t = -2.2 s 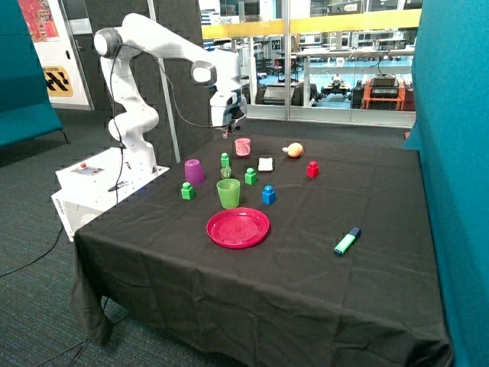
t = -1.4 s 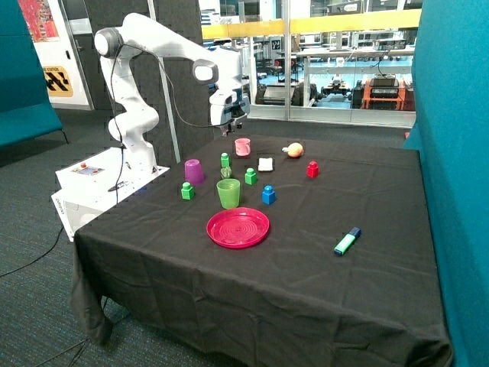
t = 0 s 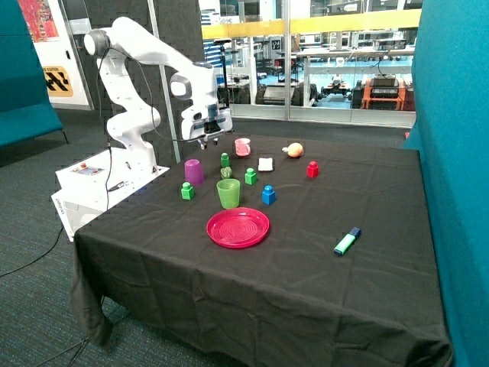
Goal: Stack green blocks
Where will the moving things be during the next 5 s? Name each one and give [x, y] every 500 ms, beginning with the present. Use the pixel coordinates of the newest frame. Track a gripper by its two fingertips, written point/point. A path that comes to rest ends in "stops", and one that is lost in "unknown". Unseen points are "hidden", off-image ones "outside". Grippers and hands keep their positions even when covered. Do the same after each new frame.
gripper: [206, 149]/[215, 146] [198, 154]/[208, 151] [197, 158]/[207, 154] [191, 163]/[202, 159] [184, 167]/[195, 163] [183, 172]/[193, 168] [182, 177]/[192, 172] [182, 180]/[192, 175] [181, 181]/[191, 176] [180, 182]/[189, 177] [180, 185]/[190, 180]

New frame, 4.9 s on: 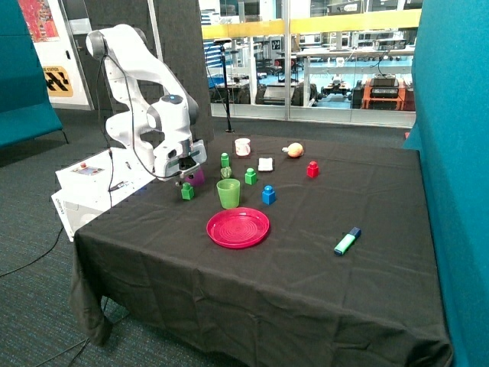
green block: [187, 191] [187, 191] [187, 191] [187, 191] [188, 191] [189, 189] [196, 175] [205, 165] [218, 160] [228, 158] [237, 158]
gripper: [180, 185]/[190, 180] [181, 187]/[190, 182] [182, 188]/[190, 184] [183, 188]/[191, 184] [185, 188]/[190, 185] [186, 186]/[191, 183] [192, 171]/[197, 169] [202, 162]/[206, 159] [217, 156]/[220, 153] [227, 155]/[230, 153] [236, 154]/[238, 152]

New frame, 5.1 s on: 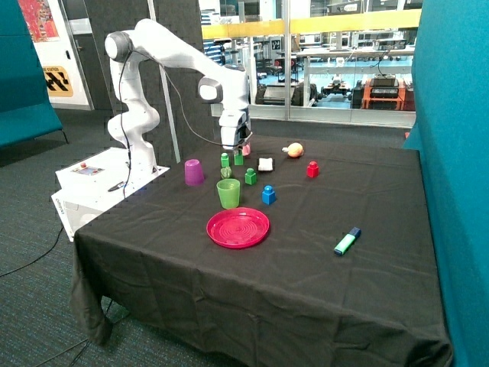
green block: [238, 158] [243, 156] [248, 154] [247, 158] [247, 159] [248, 160] [249, 161] stops
gripper: [238, 154]/[240, 151] [248, 152]/[250, 149] [248, 151]/[250, 149] [246, 154]/[248, 152] [246, 156]/[248, 153] [248, 156]/[250, 154] stops

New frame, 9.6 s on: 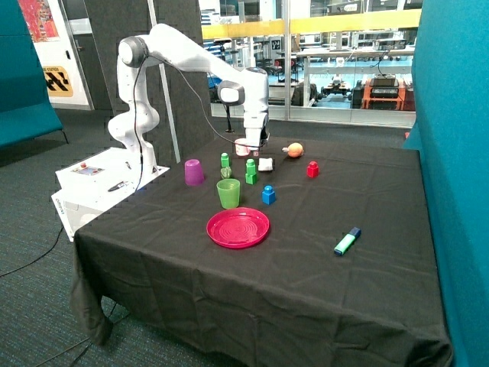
gripper: [257, 155]/[258, 152] [260, 155]/[261, 151] [261, 160]/[263, 152] [267, 154]/[266, 146] [266, 153]/[264, 146] [261, 152]/[258, 146] [254, 152]/[252, 147] [247, 152]/[245, 148] [240, 150]/[239, 148] [237, 149]/[236, 147] [236, 149]/[235, 147]

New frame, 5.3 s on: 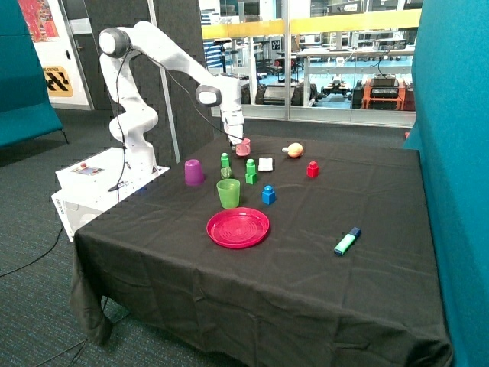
gripper: [234, 149]/[233, 147] [232, 150]/[230, 148] [230, 151]/[228, 148] [228, 152]/[226, 149] [228, 155]/[224, 149] [228, 158]/[225, 151] [228, 158]/[226, 154] [228, 158]/[226, 154] [227, 158]/[226, 156] [227, 157]/[226, 155] [229, 153]/[228, 151]

